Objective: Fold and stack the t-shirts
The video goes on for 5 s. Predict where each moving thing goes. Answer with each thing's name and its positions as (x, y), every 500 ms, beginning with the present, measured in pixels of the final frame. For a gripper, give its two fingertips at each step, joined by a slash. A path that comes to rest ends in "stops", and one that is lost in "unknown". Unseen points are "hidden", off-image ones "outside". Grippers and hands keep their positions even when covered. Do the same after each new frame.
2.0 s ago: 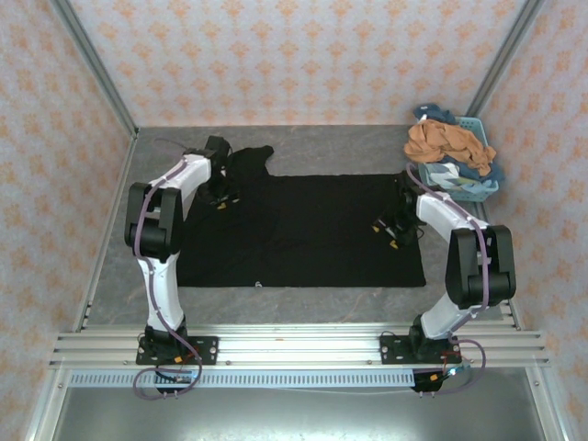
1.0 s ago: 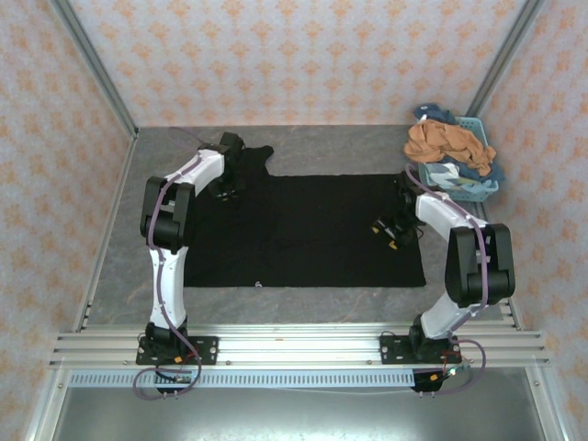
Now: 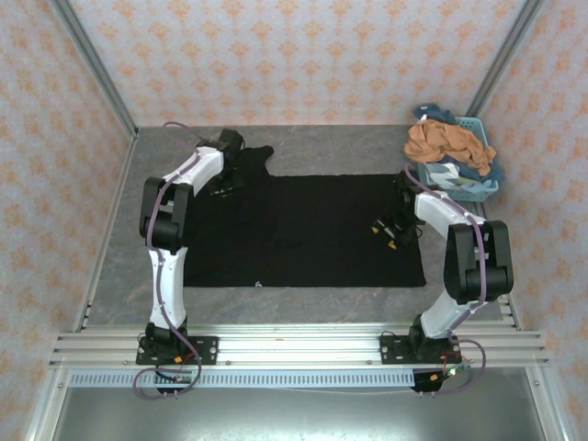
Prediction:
black t-shirt: (296, 228) (296, 228) (296, 228) (296, 228) (282, 234) (266, 241) stops
robot's left gripper: (225, 193)/(225, 193) (220, 188)/(221, 188) (206, 186)/(222, 183) (212, 241)/(220, 236) (200, 257)/(205, 251) (175, 253)/(183, 244) (200, 165)/(212, 152) (205, 156)/(222, 152) (207, 163)/(224, 160) (200, 166)/(209, 163) (201, 165)/(202, 165)
robot's right gripper: (378, 232)/(390, 243) (378, 232)/(390, 243) (378, 231)/(391, 242) (374, 232)/(386, 242) (358, 246)/(370, 254) (345, 250)/(360, 260) (360, 187)/(375, 197) (363, 178)/(378, 188) stops

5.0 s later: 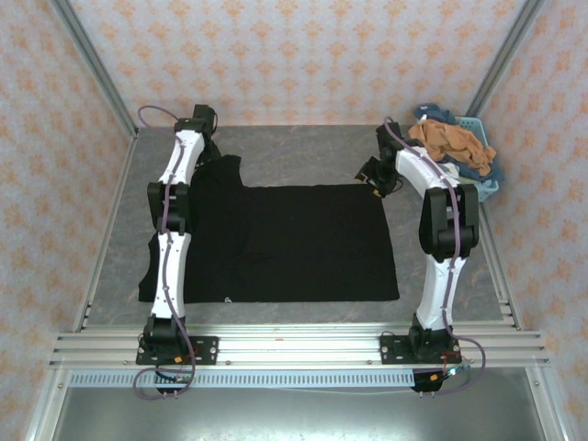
black t-shirt: (266, 241) (266, 241) (266, 241) (267, 242) (268, 248) (270, 259) (270, 262) stops
robot's left gripper: (201, 165)/(202, 165) (200, 157)/(200, 157) (203, 161)/(203, 161) (199, 161)/(200, 161) (185, 191)/(185, 191) (170, 234)/(171, 234) (165, 256)/(166, 256) (167, 270)/(167, 269) (167, 273)/(167, 273) (166, 276)/(167, 276) (156, 282)/(168, 271)
robot's right gripper: (362, 181)/(375, 191) (372, 174)/(384, 181) (375, 182)/(379, 184) (379, 184)/(379, 184) (385, 200)/(385, 200) (391, 224)/(391, 224) (393, 237)/(393, 237) (395, 238)/(396, 238) (395, 239)/(395, 239) (395, 244)/(395, 244) (394, 248)/(402, 252)

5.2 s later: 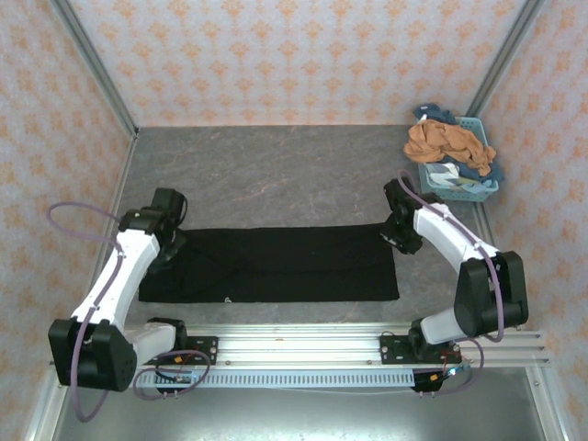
black t-shirt: (271, 265) (271, 265) (272, 266) (272, 266) (282, 246) (290, 230) stops
robot's left gripper: (153, 263)/(168, 248) (161, 243)/(172, 233) (155, 248)/(161, 243) (175, 236)/(182, 231) (195, 217)/(206, 209) (208, 215)/(224, 208) (193, 248)/(206, 240) (206, 227)/(222, 217) (224, 232)/(237, 226) (228, 239)/(242, 234) (246, 264)/(261, 260)
robot's right gripper: (393, 243)/(400, 247) (382, 253)/(387, 257) (385, 247)/(392, 251) (360, 241)/(367, 244) (368, 201)/(377, 206) (362, 188)/(374, 195) (352, 204)/(364, 210) (349, 207)/(361, 213) stops

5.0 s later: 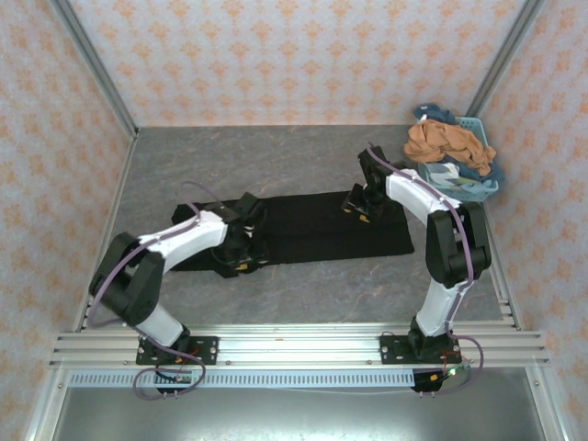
robot's left gripper: (246, 265)/(262, 261) (207, 269)/(219, 259) (222, 275)/(229, 269) (220, 285)/(235, 281) (232, 282)/(235, 282) (206, 280)/(206, 280) (204, 285)/(205, 285) (227, 286)/(227, 286) (197, 266)/(197, 266) (184, 244)/(185, 244) (174, 250)/(183, 251)

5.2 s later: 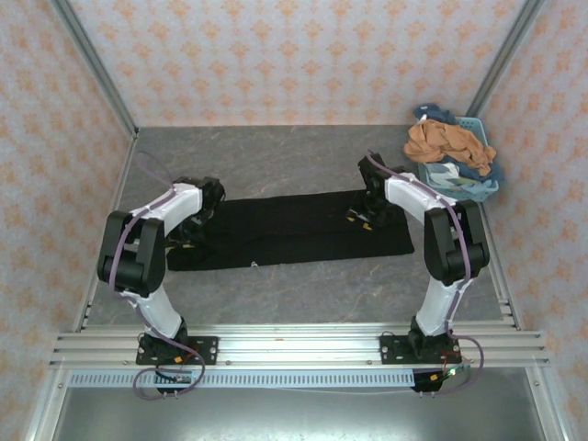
black t-shirt: (290, 230) (290, 230) (288, 229) (286, 228) (297, 219) (309, 216) stops
robot's left gripper: (167, 246)/(180, 245) (197, 235)/(202, 233) (191, 229)/(201, 225) (220, 240)/(228, 236) (230, 193)/(237, 189) (274, 162)/(281, 157) (288, 159)/(297, 153) (250, 180)/(263, 173) (250, 297)/(266, 293) (261, 303)/(268, 302) (270, 304)/(272, 304)
robot's right gripper: (353, 219)/(365, 225) (359, 212)/(370, 218) (373, 213)/(384, 218) (383, 209)/(393, 212) (385, 236)/(395, 243) (345, 277)/(354, 287) (312, 283)/(321, 294) (333, 250)/(346, 264) (342, 273)/(359, 280) (343, 288)/(360, 294) (341, 301)/(354, 306)

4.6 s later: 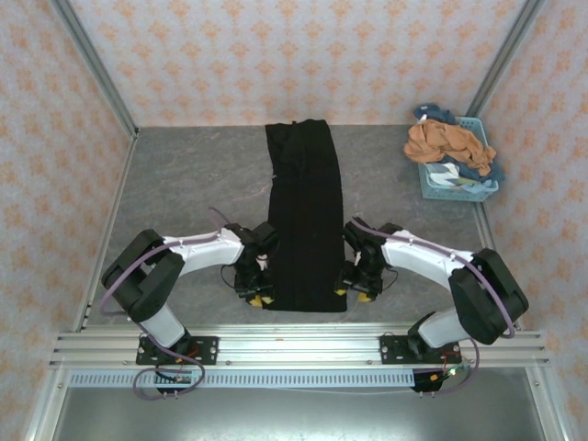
black t-shirt: (306, 219) (307, 219) (305, 228) (303, 227) (301, 211) (301, 200) (300, 192) stops
robot's left gripper: (263, 304)/(268, 303) (272, 304)/(273, 304) (272, 321)/(273, 321) (273, 314)/(273, 314) (269, 284)/(270, 284) (269, 235)/(270, 235) (269, 198)/(270, 198) (252, 198)/(268, 190) (257, 250)/(271, 239) (268, 254)/(277, 244) (272, 241)/(273, 241)
robot's right gripper: (342, 293)/(359, 298) (344, 303)/(353, 306) (350, 306)/(350, 306) (348, 300)/(348, 300) (349, 274)/(349, 274) (343, 228)/(343, 228) (335, 196)/(335, 196) (334, 186)/(349, 195) (341, 227)/(356, 239) (333, 238)/(343, 248) (337, 240)/(337, 240)

